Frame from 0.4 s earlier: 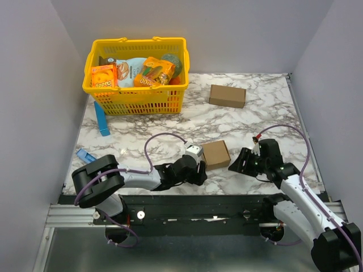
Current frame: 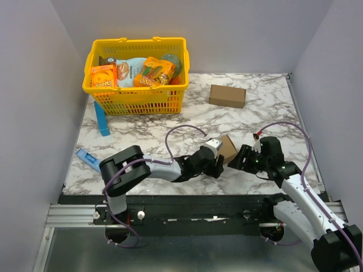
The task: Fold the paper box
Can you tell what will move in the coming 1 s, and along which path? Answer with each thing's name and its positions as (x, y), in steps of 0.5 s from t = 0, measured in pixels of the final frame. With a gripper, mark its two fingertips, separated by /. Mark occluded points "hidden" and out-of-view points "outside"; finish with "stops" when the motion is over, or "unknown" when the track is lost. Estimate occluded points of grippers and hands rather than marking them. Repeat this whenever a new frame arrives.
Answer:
small brown cardboard box: (225, 150) (233, 123) (231, 122)
robot's left gripper: (211, 163)/(222, 169) (213, 127)/(227, 131) (182, 117)/(200, 122)
robot's right gripper: (229, 164)/(237, 167) (228, 157)/(239, 160) (231, 135)/(245, 137)

